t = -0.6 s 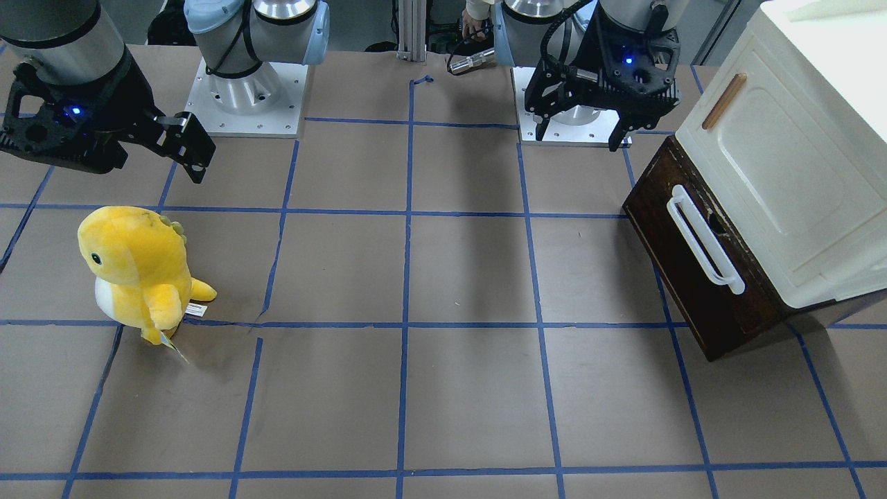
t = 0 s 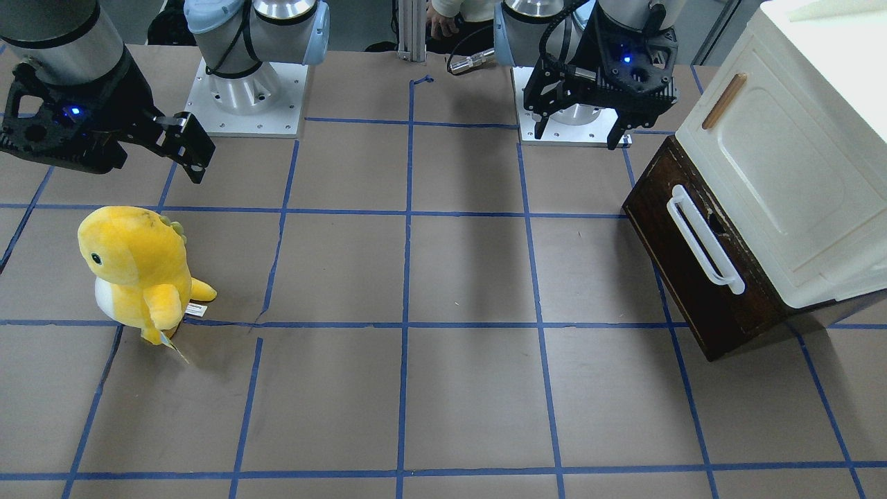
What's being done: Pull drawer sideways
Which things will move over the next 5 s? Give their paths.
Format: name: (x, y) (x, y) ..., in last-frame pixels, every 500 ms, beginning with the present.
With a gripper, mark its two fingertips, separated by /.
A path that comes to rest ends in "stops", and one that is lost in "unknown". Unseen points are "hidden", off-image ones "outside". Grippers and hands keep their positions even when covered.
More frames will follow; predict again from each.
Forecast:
dark wooden drawer with white handle: (757, 233) (757, 233) (757, 233) (757, 233) (757, 233) (757, 233) (757, 233) (757, 233) (757, 233) (747, 235) (735, 238)
robot's left gripper: (606, 146)/(540, 137) (608, 161)/(543, 156) (619, 202)/(558, 208) (656, 225)/(605, 231) (681, 237)/(633, 244) (697, 238)/(653, 243) (710, 230)/(666, 234) (706, 234)/(682, 236) (703, 235)/(689, 236) (693, 237)/(679, 238) (681, 239)/(667, 240)

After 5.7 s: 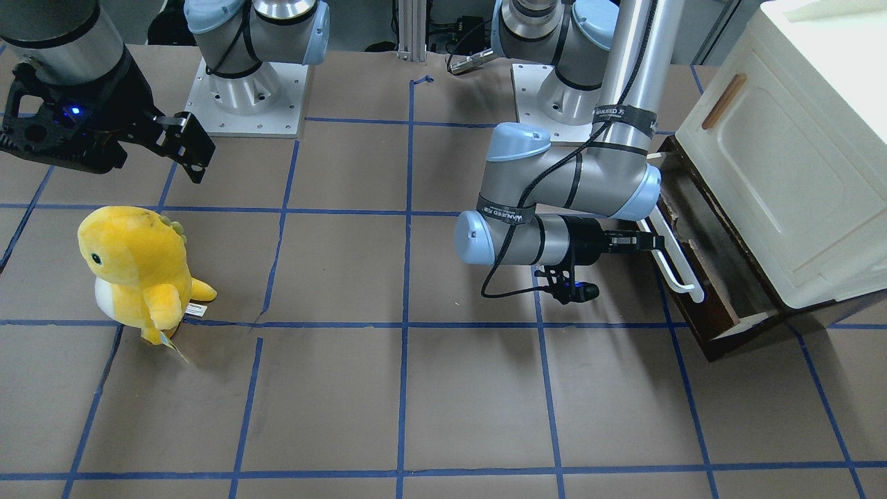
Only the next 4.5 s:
dark wooden drawer with white handle: (719, 241) (709, 243) (698, 245) stops
robot's left gripper: (661, 243)/(648, 243) (649, 246)/(637, 246) (639, 247)/(628, 248) (637, 248)/(623, 249) (638, 240)/(598, 250) (617, 213)/(559, 227) (598, 176)/(531, 180) (626, 160)/(560, 157) (646, 150)/(580, 147) (649, 145)/(583, 143)

